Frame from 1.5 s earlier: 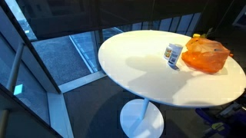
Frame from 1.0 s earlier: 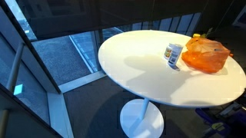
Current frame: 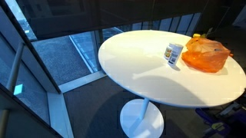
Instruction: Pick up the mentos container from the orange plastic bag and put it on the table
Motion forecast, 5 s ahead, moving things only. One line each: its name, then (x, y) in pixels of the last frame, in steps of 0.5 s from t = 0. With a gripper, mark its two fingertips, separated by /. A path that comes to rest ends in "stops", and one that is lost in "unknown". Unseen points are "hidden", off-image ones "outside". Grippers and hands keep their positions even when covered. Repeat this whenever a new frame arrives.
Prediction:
gripper: (244, 5)/(227, 7) (235, 11)/(217, 12) (232, 17)/(214, 18) (229, 22)/(211, 22) (228, 23)/(211, 24) (223, 30)/(206, 31) (220, 39)/(205, 40) (222, 45)/(207, 46) (223, 49)/(208, 50) (223, 52)/(208, 53) (225, 56)/(210, 57)

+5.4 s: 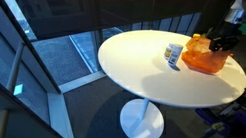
blue mentos container: (213, 58) (212, 51) (209, 43) (207, 41) (206, 40) (204, 40) (197, 44) (191, 51) (181, 58) (175, 63) (174, 65)
gripper: (220, 57)/(211, 58) (216, 49)/(209, 49) (213, 41)/(206, 41) (210, 36)/(203, 36) (210, 35)/(203, 36) (208, 37)/(202, 38) (201, 40)/(195, 41) (194, 47)/(190, 48) (184, 54)/(180, 56) (177, 58)/(174, 61) (176, 60)/(173, 63)

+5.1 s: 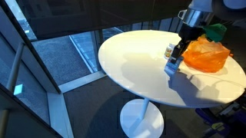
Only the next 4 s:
gripper: (176, 60)/(173, 63) (176, 59)/(173, 62) (176, 58)/(173, 61) (177, 59)/(173, 62) (180, 59)/(173, 65) (184, 54)/(176, 58) (190, 42)/(180, 45) (200, 23)/(188, 25) (219, 1)/(205, 2)

